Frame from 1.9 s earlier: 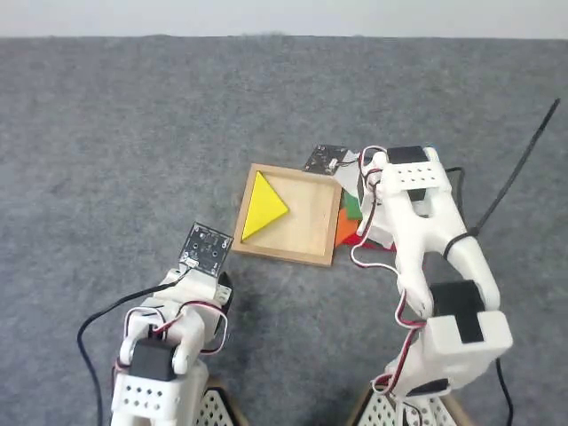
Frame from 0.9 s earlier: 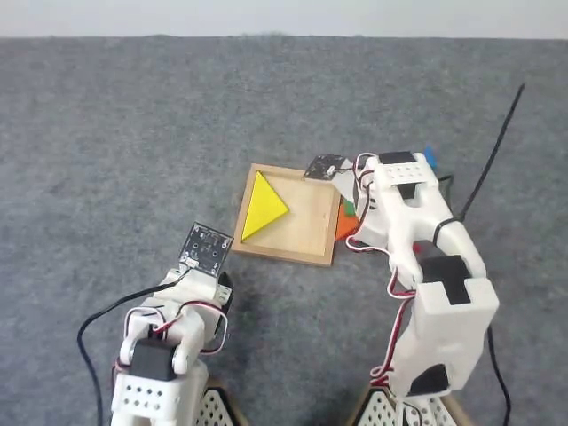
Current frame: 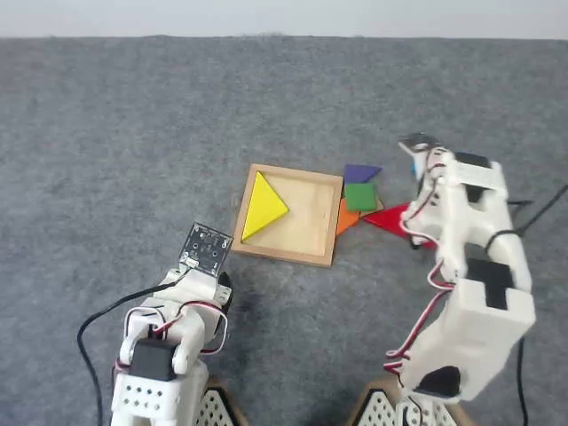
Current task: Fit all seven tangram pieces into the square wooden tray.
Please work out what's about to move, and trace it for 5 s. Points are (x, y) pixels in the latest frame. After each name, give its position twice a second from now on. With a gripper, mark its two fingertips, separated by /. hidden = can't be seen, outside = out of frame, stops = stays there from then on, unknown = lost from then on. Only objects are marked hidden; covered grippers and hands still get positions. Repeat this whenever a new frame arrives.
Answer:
large red triangle: (401, 223) (403, 222) (403, 222) (403, 222) (404, 220) (409, 217) (416, 219) (415, 221) stops
right gripper: (417, 245)/(437, 226) (417, 258)/(435, 233) (407, 248)/(426, 223) (397, 238)/(416, 213) (396, 229)/(414, 206) (400, 229)/(422, 209) (409, 218)/(430, 201) (407, 229)/(428, 208) (407, 235)/(427, 212) (406, 234)/(427, 213) (405, 230)/(429, 213)

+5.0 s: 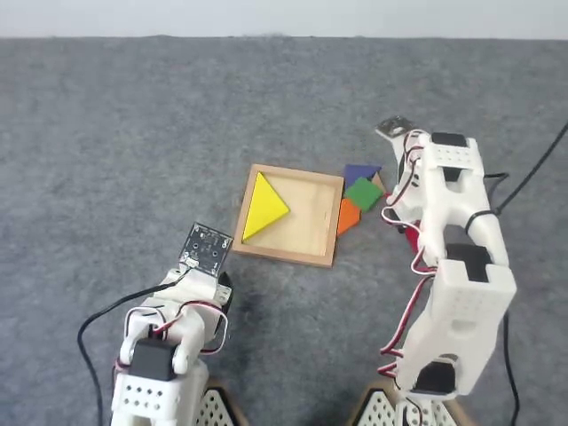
large red triangle: (415, 225) (416, 228) (416, 228) (417, 226) (421, 227) (428, 228) (431, 227) (432, 224) (433, 222) (437, 215) (440, 207)
right gripper: (405, 230)/(429, 213) (414, 212)/(439, 200) (406, 239)/(431, 222) (405, 235)/(429, 219) (405, 230)/(432, 218) (407, 225)/(437, 215) (412, 234)/(441, 223) (417, 236)/(443, 223) (419, 234)/(444, 220) (425, 227)/(447, 212) (431, 219)/(451, 205)

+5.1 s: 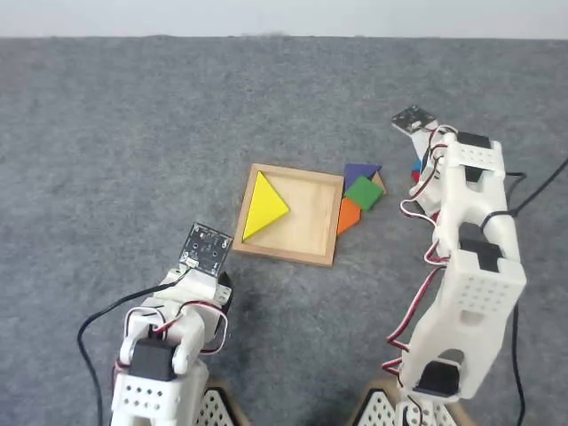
large red triangle: (441, 206) (453, 213) (465, 220) (483, 231) (525, 259) (532, 273) (529, 266) (529, 266) (529, 266) (535, 264) (538, 264)
right gripper: (432, 217)/(452, 203) (440, 221)/(462, 209) (448, 224)/(473, 215) (463, 233)/(490, 225) (504, 260)/(533, 256) (510, 279)/(541, 276) (525, 279)/(554, 278) (507, 266)/(541, 265) (497, 269)/(535, 264) (499, 265)/(538, 264) (503, 264)/(542, 264)

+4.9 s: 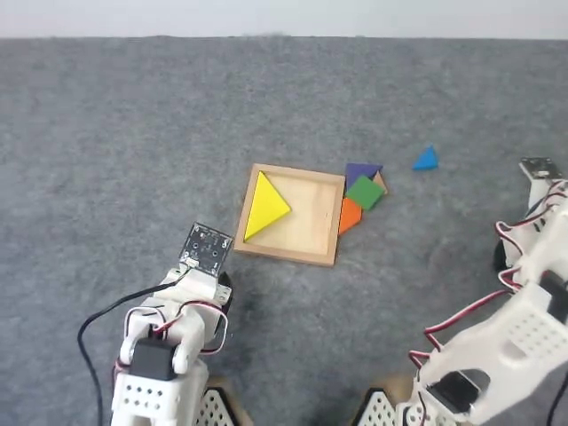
large red triangle: (537, 264) (544, 264) (550, 267) (552, 272) (553, 273) (553, 273) (553, 272) (554, 272) (554, 272) (551, 277) (550, 279)
right gripper: (501, 264)/(541, 264) (511, 262)/(548, 264) (528, 265)/(560, 265) (544, 274)/(566, 269) (547, 279)/(566, 271) (543, 277)/(566, 266) (541, 276)/(565, 264) (541, 277)/(564, 265) (541, 277)/(564, 265) (544, 278)/(566, 267) (540, 284)/(565, 271)

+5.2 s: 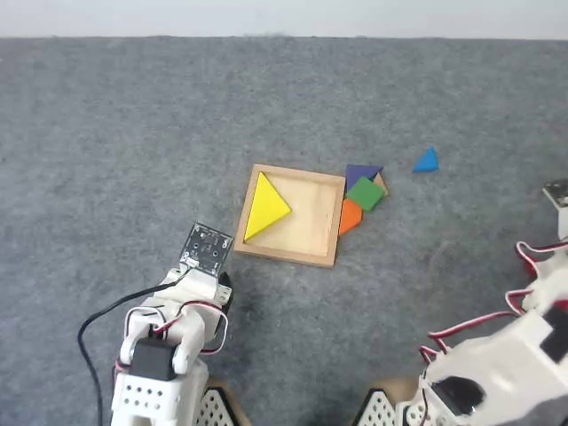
large red triangle: (550, 279) (552, 281) (554, 283) (556, 286) (556, 292) (545, 311) (479, 258) (420, 229) (369, 236) stops
right gripper: (538, 287)/(564, 272) (540, 287)/(565, 275) (541, 287)/(566, 277) (543, 289)/(566, 280) (545, 293)/(566, 284) (535, 313)/(557, 304) (469, 260)/(492, 251) (409, 221)/(433, 211) (358, 203)/(382, 192) (395, 222)/(417, 213) (413, 243)/(432, 236)

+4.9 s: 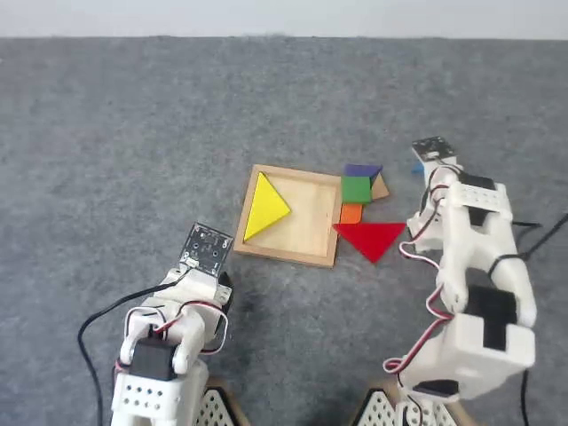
large red triangle: (370, 236) (361, 241) (343, 245) (335, 248) (336, 252) (330, 248) (320, 239) (310, 230) (296, 229) stops
right gripper: (419, 243)/(438, 236) (387, 242)/(404, 233) (366, 242)/(382, 233) (348, 240)/(364, 231) (339, 241)/(355, 232) (333, 243)/(349, 233) (328, 245)/(344, 235) (322, 247)/(338, 237) (319, 226)/(335, 217) (313, 219)/(328, 210) (311, 215)/(327, 206)

